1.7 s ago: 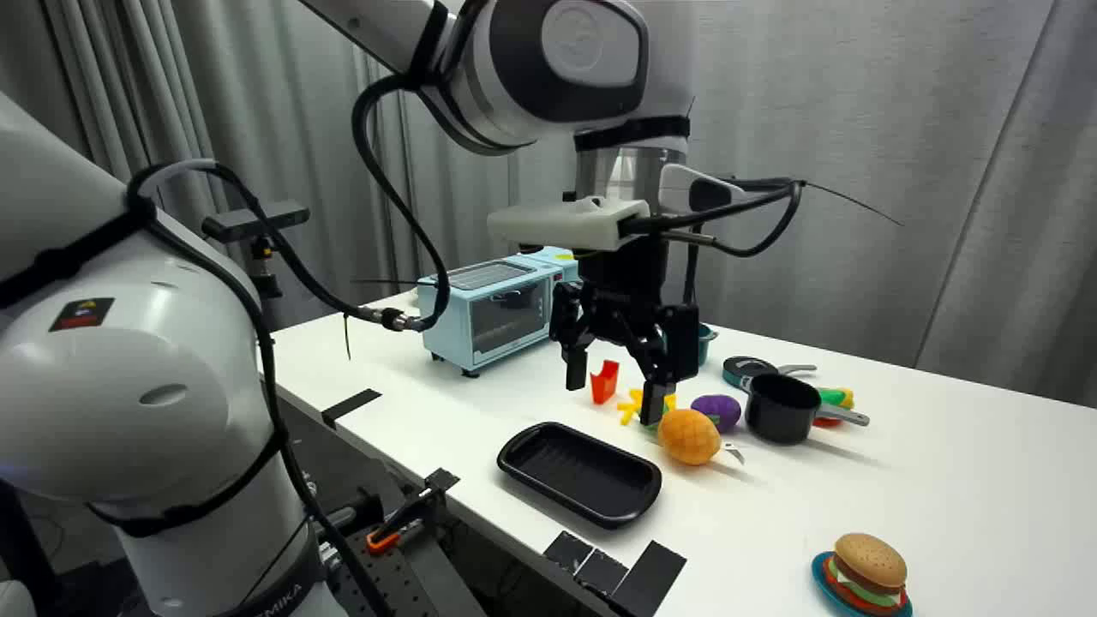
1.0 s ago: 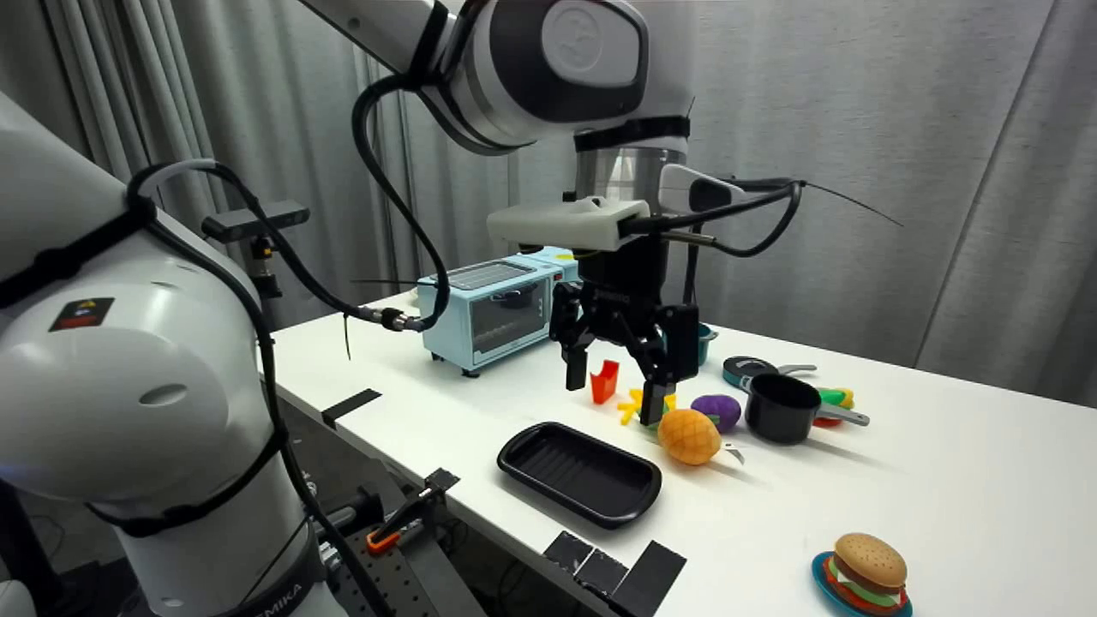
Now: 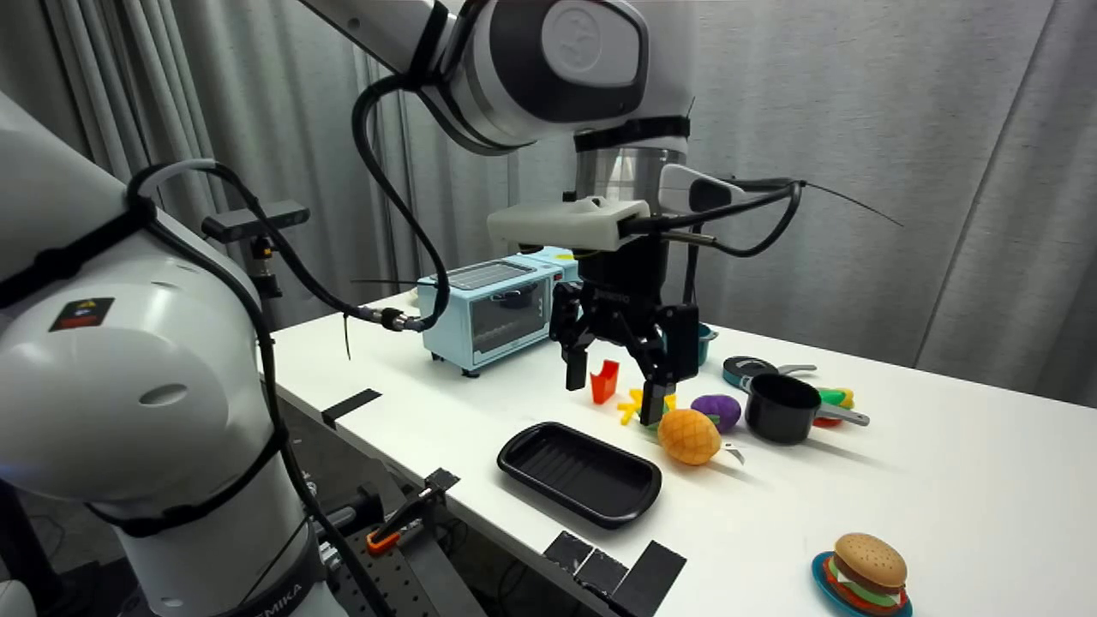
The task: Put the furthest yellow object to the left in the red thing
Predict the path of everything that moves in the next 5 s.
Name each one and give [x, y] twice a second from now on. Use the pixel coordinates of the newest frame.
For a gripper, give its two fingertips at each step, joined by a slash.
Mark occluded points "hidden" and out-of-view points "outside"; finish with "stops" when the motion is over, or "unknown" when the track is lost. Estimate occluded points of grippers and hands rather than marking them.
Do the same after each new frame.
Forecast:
gripper: [651, 420]/[581, 390] [650, 419]/[580, 390] [632, 378]/[569, 357] [647, 334]/[590, 319] [668, 323]/[615, 309] [672, 322]/[619, 308] [662, 328]/[612, 313] [639, 329]/[600, 314] [639, 343]/[605, 326] [653, 356]/[623, 338] [673, 366]/[644, 347]

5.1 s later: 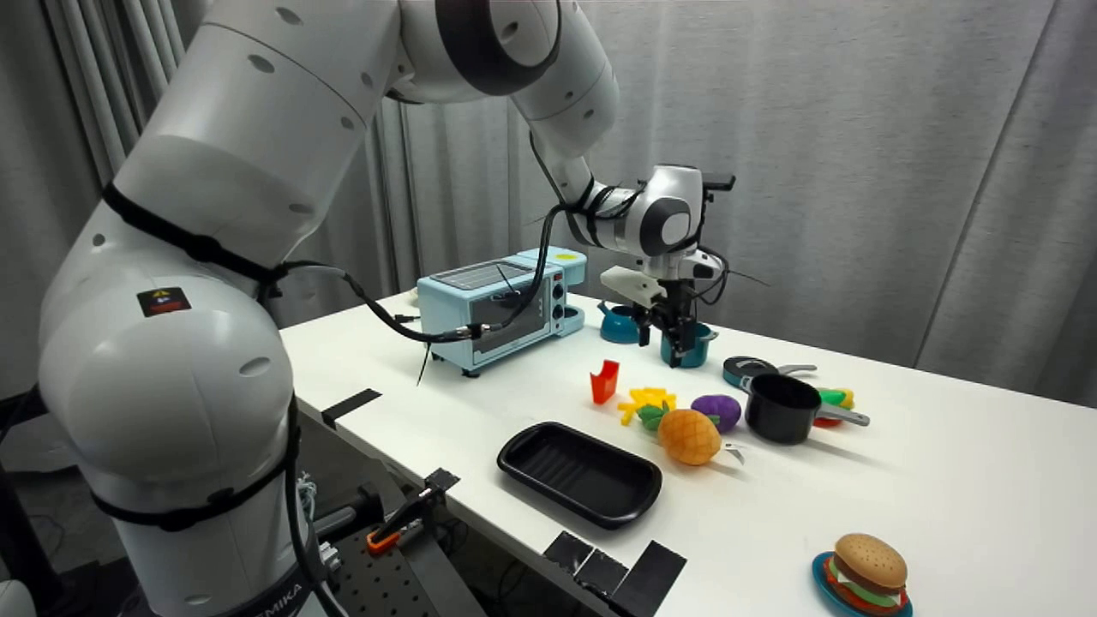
yellow toy french fry: [653, 391] [653, 391] [653, 391] [653, 391] [653, 391] [653, 391] [653, 390] [653, 389] [660, 383] [665, 374] [658, 357]
gripper: [674, 366]/[645, 347] [674, 366]/[645, 347] [657, 376]/[632, 356] [665, 385]/[642, 366] [670, 395]/[648, 375] [669, 394]/[647, 374] [654, 393]/[634, 374] [650, 393]/[638, 382] [659, 388]/[656, 386] [658, 379]/[655, 376] [654, 360]/[651, 357]

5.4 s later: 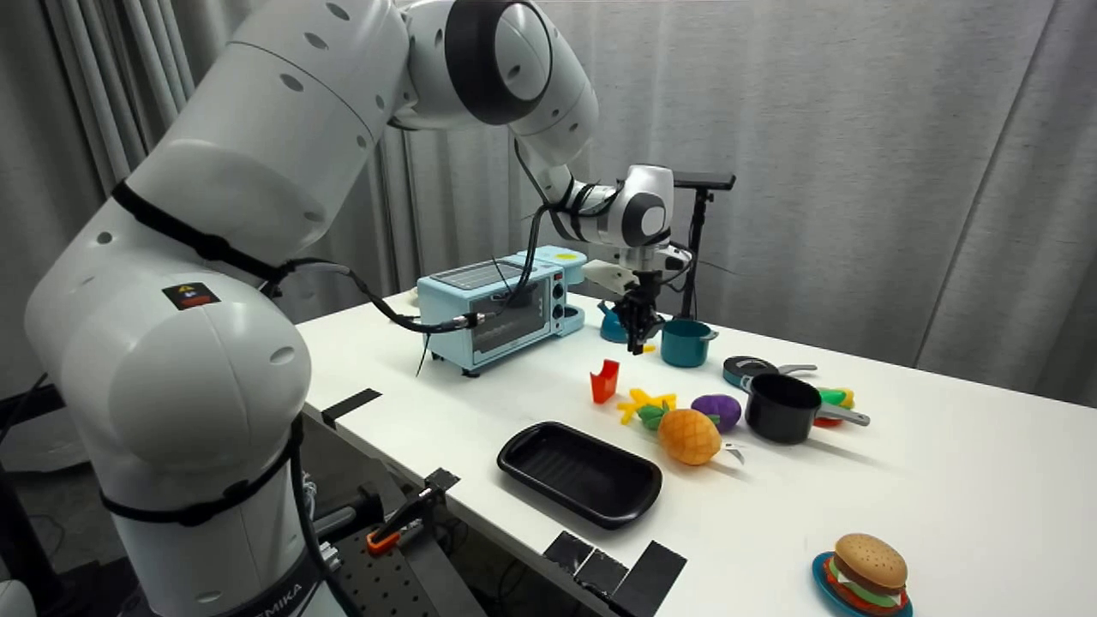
yellow toy french fry: [643, 350] [617, 354] [603, 361] [599, 366] [602, 368] hidden hidden hidden hidden hidden hidden
gripper: [638, 354]/[634, 352] [611, 358]/[607, 356] [597, 365]/[593, 363] [592, 371]/[588, 369] [595, 373]/[586, 368] [608, 372]/[584, 359] [617, 367]/[589, 352] [627, 360]/[598, 345] stops

